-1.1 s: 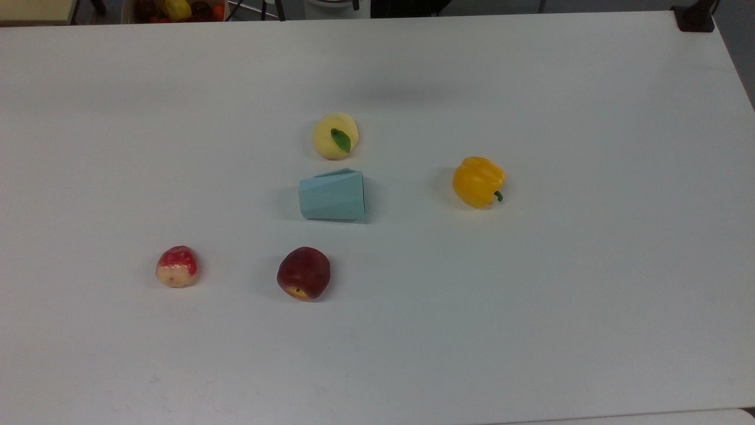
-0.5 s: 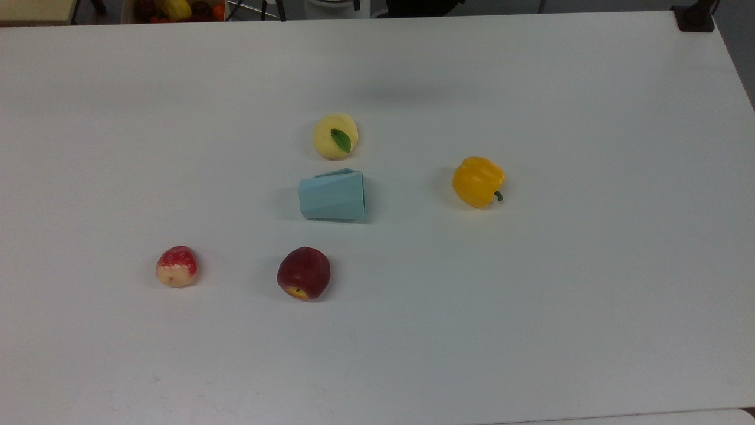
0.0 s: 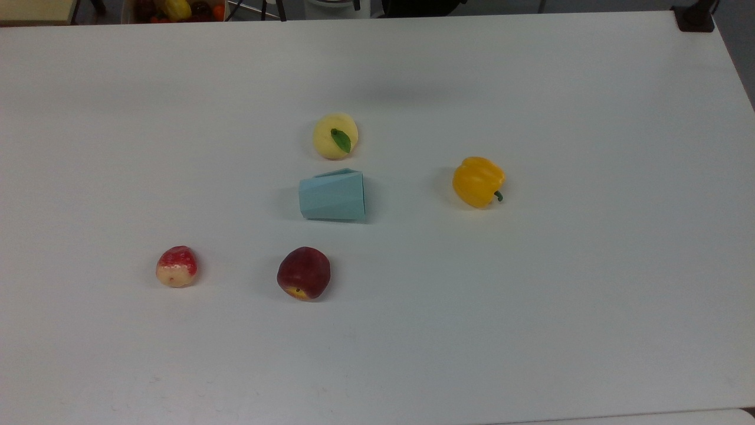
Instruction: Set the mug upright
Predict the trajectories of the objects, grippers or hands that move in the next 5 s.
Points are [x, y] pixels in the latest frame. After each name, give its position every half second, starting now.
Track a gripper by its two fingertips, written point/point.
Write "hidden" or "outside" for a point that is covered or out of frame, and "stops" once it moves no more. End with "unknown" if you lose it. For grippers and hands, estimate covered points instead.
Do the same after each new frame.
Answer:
gripper: [287, 16]/[353, 7] [287, 16]/[353, 7] [287, 16]/[353, 7] [288, 13]/[355, 7] [317, 51]/[381, 59] [341, 99]/[397, 120] [346, 141]/[392, 167] [334, 173]/[373, 200] [313, 178]/[348, 203] [307, 185]/[322, 197] [300, 184]/[308, 188]

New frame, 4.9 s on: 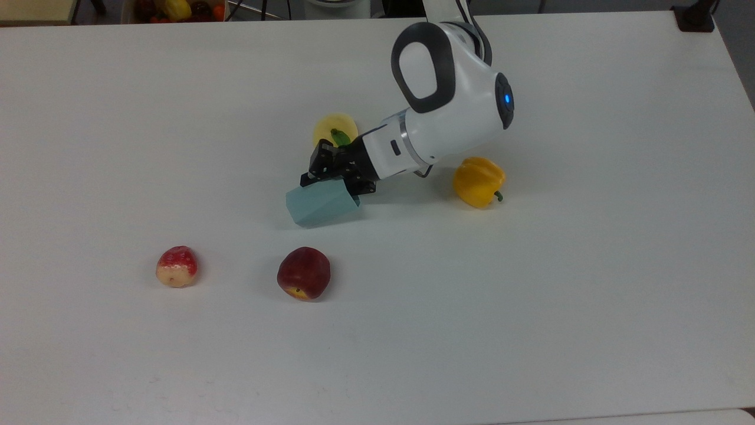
light blue faceted mug: [322, 202] [339, 167] [331, 108] [226, 64] [187, 77] [189, 104] [192, 117] stops
gripper: [302, 186]/[310, 192] [314, 163]/[320, 165] [305, 109]/[312, 109] [201, 74]/[207, 73] [159, 95]/[165, 94] [168, 132]/[174, 131] [159, 134]/[189, 131] [150, 125]/[201, 121] [174, 66]/[231, 63] outside outside

